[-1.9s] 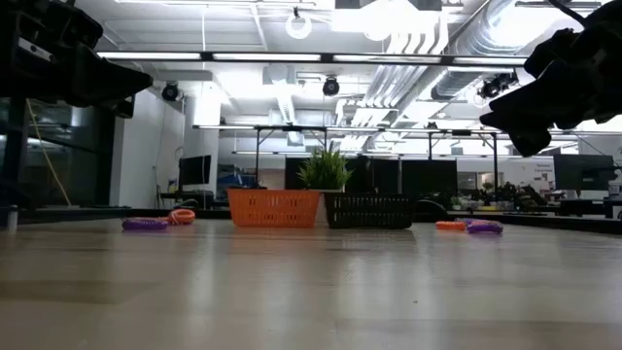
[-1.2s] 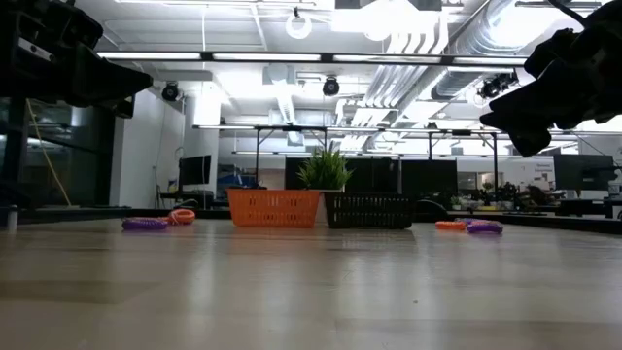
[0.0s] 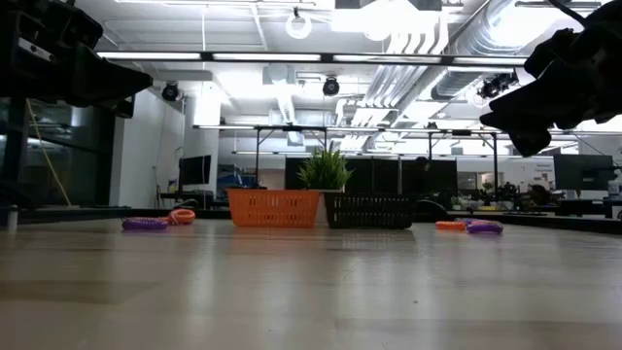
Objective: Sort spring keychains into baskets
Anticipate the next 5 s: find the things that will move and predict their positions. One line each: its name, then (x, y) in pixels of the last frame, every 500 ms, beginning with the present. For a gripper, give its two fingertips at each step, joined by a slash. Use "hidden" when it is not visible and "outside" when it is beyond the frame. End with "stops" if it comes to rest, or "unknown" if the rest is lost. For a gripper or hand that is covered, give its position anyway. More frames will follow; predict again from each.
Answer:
robot's right gripper: (489, 109)/(481, 120) (489, 109)/(481, 120) (489, 109)/(481, 120) (489, 109)/(481, 120) (478, 113)/(474, 124) (476, 110)/(473, 119) (484, 122)/(486, 130) (452, 125)/(456, 134) (454, 164)/(462, 168) (464, 172)/(472, 170) (458, 196)/(473, 193)

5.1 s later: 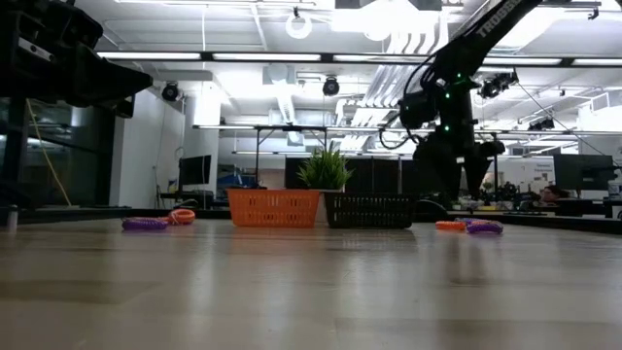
purple spring keychain: (471, 223) (471, 223) (471, 223) (471, 223) (474, 223) (466, 206) (437, 180) (414, 174) (401, 184) (391, 196) (388, 216)
robot's right gripper: (457, 200)/(475, 197) (455, 215)/(475, 214) (451, 215)/(472, 216) (453, 228)/(472, 229) (460, 229)/(465, 229) (458, 213)/(459, 213) (430, 177)/(430, 178) (388, 156)/(389, 156) (385, 179)/(386, 179) (389, 193)/(390, 193) (388, 193)/(392, 193)

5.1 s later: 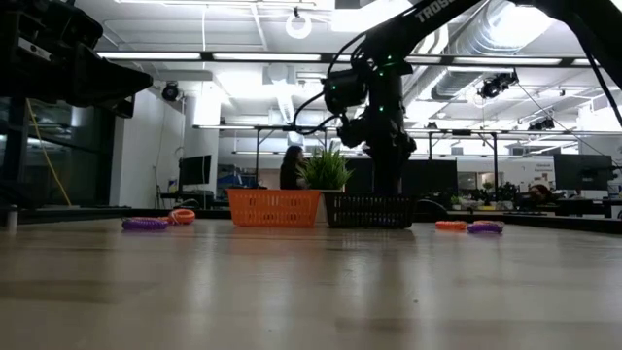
purple spring keychain: (485, 228) (485, 228) (485, 228) (485, 228) (485, 228) (485, 228) (485, 228) (483, 221) (466, 187) (405, 147) (384, 176)
robot's right gripper: (390, 190)/(394, 191) (426, 177)/(430, 178) (498, 196)/(492, 197) (496, 216)/(484, 214) (491, 217)/(480, 216) (492, 227)/(481, 226) (488, 236)/(480, 235) (482, 232)/(482, 232) (457, 184)/(457, 185) (396, 146)/(396, 146) (375, 179)/(375, 179)

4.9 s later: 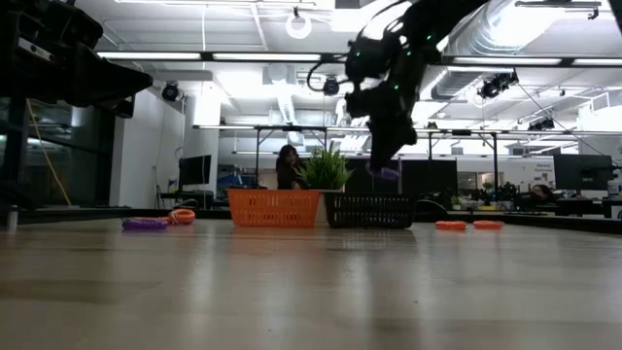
purple spring keychain: (383, 172) (387, 193) (385, 217) stops
orange spring keychain: (451, 226) (451, 226) (451, 226) (451, 226) (451, 226) (451, 226) (451, 226) (451, 226) (457, 226) (462, 208) (435, 168)
robot's right gripper: (374, 171)/(374, 171) (378, 193)/(379, 193) (381, 193)/(385, 195) (406, 175)/(411, 177) (446, 197)/(451, 198) (442, 207)/(455, 208) (440, 221)/(451, 221) (447, 230)/(454, 230) (457, 230)/(459, 230) (466, 219)/(466, 219) (435, 165)/(435, 165)

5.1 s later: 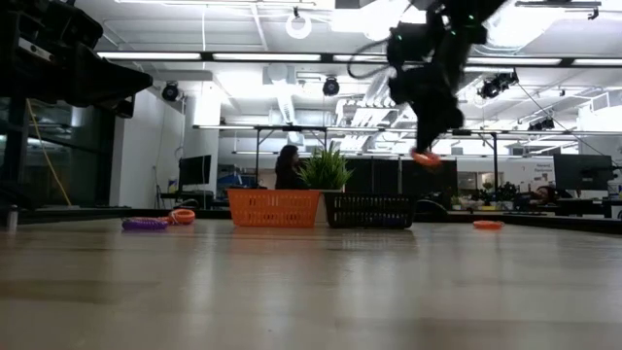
orange spring keychain: (425, 157) (351, 149) (315, 165) (294, 183) hidden hidden hidden hidden hidden hidden hidden
robot's right gripper: (419, 153)/(420, 153) (346, 140)/(346, 140) (296, 160)/(296, 161) (292, 171)/(295, 173) (319, 148)/(323, 153) (371, 129)/(374, 133) (436, 153)/(440, 157) (469, 191)/(482, 191) (470, 211)/(485, 211) (470, 229)/(485, 228) (476, 231)/(481, 231)

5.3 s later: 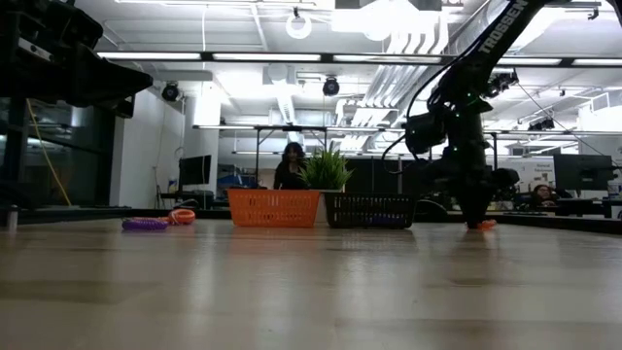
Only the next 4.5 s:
orange spring keychain: (481, 225) (446, 186) (399, 153) (335, 147) (313, 161) (298, 169) (294, 181) hidden hidden hidden
robot's right gripper: (478, 230)/(479, 230) (459, 194)/(460, 194) (393, 143)/(394, 143) (325, 138)/(325, 139) (298, 159)/(299, 159) (300, 165)/(300, 165) (294, 178)/(295, 178) (293, 179)/(294, 179) (319, 165)/(321, 167) (373, 139)/(371, 146)

